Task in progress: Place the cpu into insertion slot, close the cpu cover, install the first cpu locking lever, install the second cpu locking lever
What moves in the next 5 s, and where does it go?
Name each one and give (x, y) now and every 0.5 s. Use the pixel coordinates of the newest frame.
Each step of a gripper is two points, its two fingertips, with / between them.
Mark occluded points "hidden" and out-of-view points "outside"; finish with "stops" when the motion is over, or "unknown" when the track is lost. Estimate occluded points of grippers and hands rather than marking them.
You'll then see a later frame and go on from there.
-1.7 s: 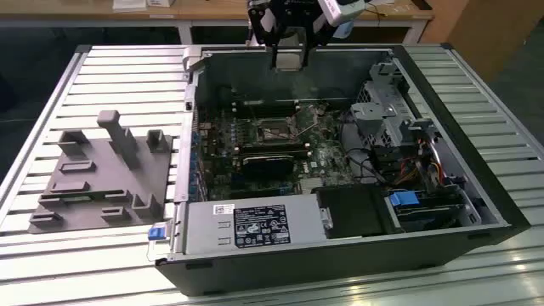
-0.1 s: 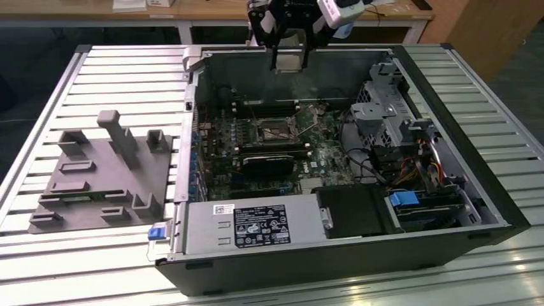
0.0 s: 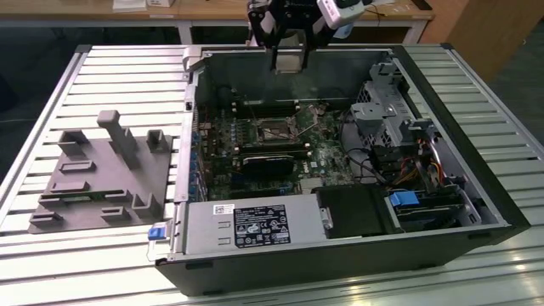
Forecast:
silver CPU chip: (288, 63) (288, 66) (287, 70) (286, 74) (285, 78) (284, 82) (283, 86) (282, 90) (282, 92) stops
gripper: (300, 72)/(276, 72) (300, 75)/(276, 75) (299, 78)/(275, 78) (299, 82)/(275, 82) (297, 86)/(274, 86) (296, 90)/(272, 90) (295, 93)/(272, 94) (294, 97)/(272, 97) (293, 99)/(271, 100) stops

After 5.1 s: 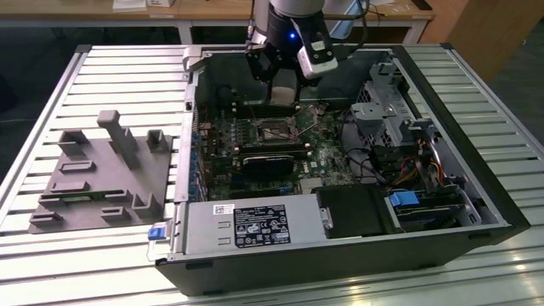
silver CPU chip: (282, 96) (283, 98) (283, 99) (283, 100) (284, 101) (284, 102) (284, 104) stops
gripper: (295, 103)/(272, 101) (295, 105)/(273, 101) (296, 107)/(274, 101) (296, 108)/(275, 102) (296, 110)/(276, 102) (296, 112)/(277, 103) (296, 113)/(278, 103) (296, 115)/(279, 104) (296, 117)/(281, 105) stops

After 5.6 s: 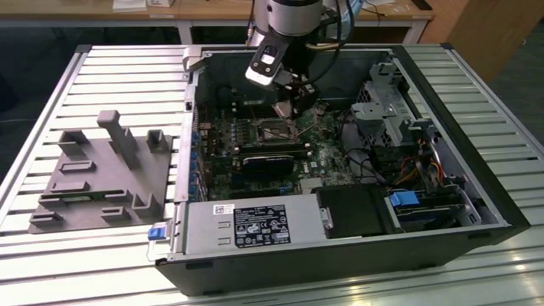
silver CPU chip: (286, 109) (287, 110) (287, 111) (287, 113) (286, 115) (285, 117) (284, 119) (283, 120) (282, 122) stops
gripper: (295, 122)/(285, 107) (294, 123)/(286, 108) (294, 125)/(287, 109) (293, 127)/(288, 111) (291, 128)/(287, 112) (289, 129)/(285, 114) (287, 132)/(284, 116) (286, 133)/(282, 118) stops

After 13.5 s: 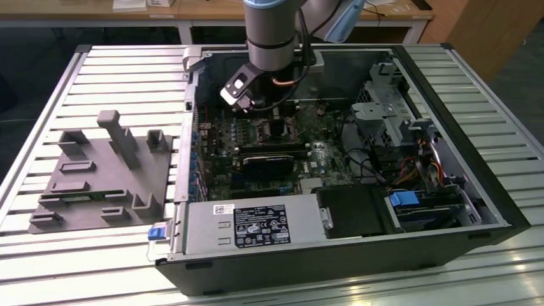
gripper: (276, 140)/(274, 123) (274, 140)/(272, 122) (272, 139)/(270, 122) (271, 139)/(268, 121) (268, 139)/(266, 121) (266, 138)/(264, 121) stops

